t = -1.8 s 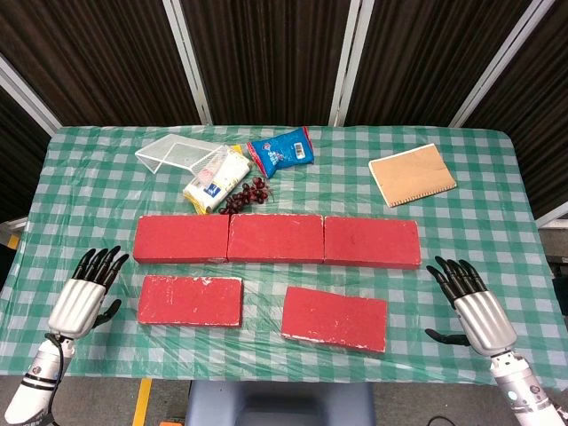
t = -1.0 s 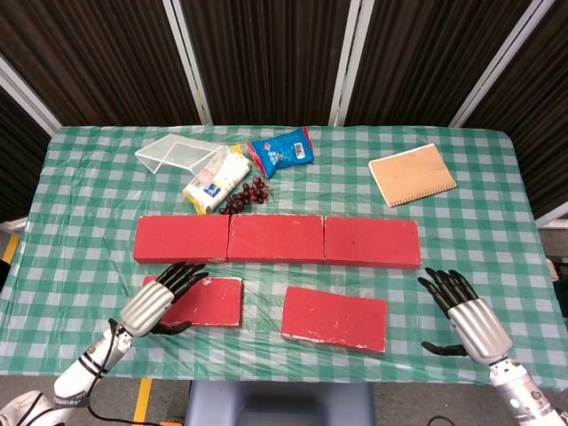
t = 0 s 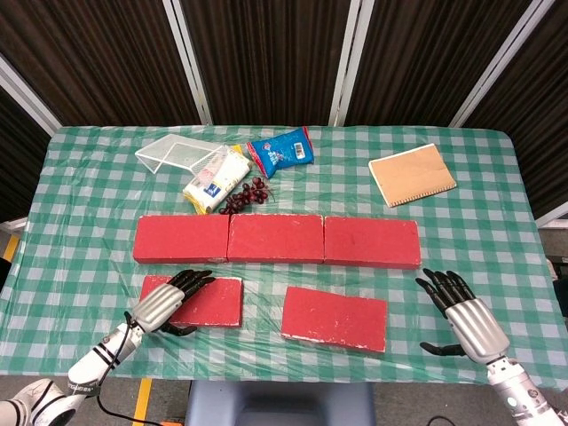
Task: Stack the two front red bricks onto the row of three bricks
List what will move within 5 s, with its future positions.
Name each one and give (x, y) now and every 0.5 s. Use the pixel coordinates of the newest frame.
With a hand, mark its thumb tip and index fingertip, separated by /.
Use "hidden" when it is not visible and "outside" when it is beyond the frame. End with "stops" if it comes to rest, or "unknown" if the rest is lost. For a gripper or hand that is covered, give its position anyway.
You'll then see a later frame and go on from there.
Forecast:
red brick: (191, 301) (190, 300) (188, 300) (201, 266) (216, 233) (222, 230) stops
left hand: (196, 328)/(216, 279) (194, 326)/(213, 278) (193, 326)/(211, 276) (204, 292)/(222, 240) (221, 258)/(239, 206) (227, 254)/(245, 203) (227, 256)/(244, 205) (227, 256)/(245, 204) (227, 257)/(246, 205) (226, 257)/(246, 205) (183, 276)/(197, 223)
right hand: (421, 343)/(415, 279) (420, 342)/(415, 278) (421, 343)/(416, 279) (422, 341)/(416, 277) (422, 335)/(420, 272) (424, 333)/(421, 270) (424, 334)/(422, 271) (426, 333)/(425, 270) (427, 333)/(426, 270) (427, 333)/(426, 270) (397, 345)/(392, 282)

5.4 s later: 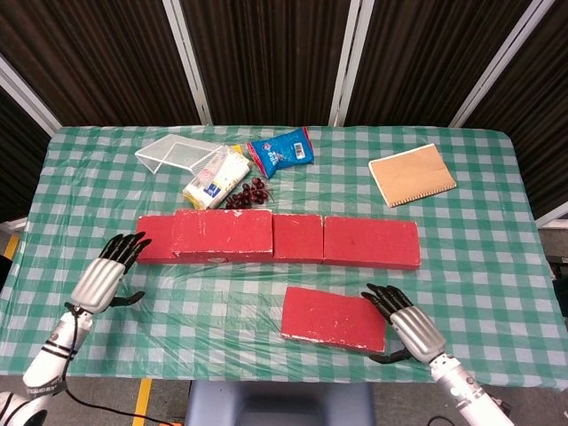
red brick: (334, 319) (334, 319) (334, 318) (337, 299) (337, 254) (333, 231) (330, 230) (327, 233) stops
left hand: (144, 293)/(151, 240) (131, 296)/(135, 243) (131, 297)/(134, 243) (131, 298)/(135, 245) (132, 297)/(138, 247) (131, 294)/(137, 246) (132, 294)/(138, 246) (134, 296)/(141, 247) stops
right hand: (369, 356)/(361, 293) (345, 350)/(335, 291) (332, 346)/(323, 289) (336, 327)/(324, 270) (338, 283)/(322, 225) (332, 257)/(316, 203) (330, 253)/(314, 202) (327, 255)/(311, 205) (325, 255)/(310, 204) (326, 257)/(311, 204) (340, 257)/(326, 203)

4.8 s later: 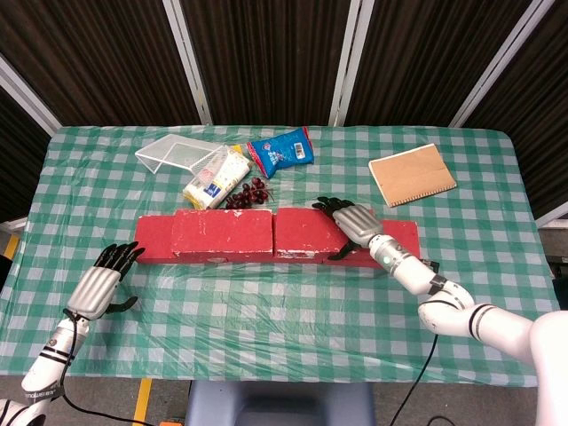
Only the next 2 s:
right hand: (328, 257)/(312, 205) (359, 256)/(345, 199) (406, 265)/(398, 224) (388, 270)/(380, 230) (379, 271)/(372, 231)

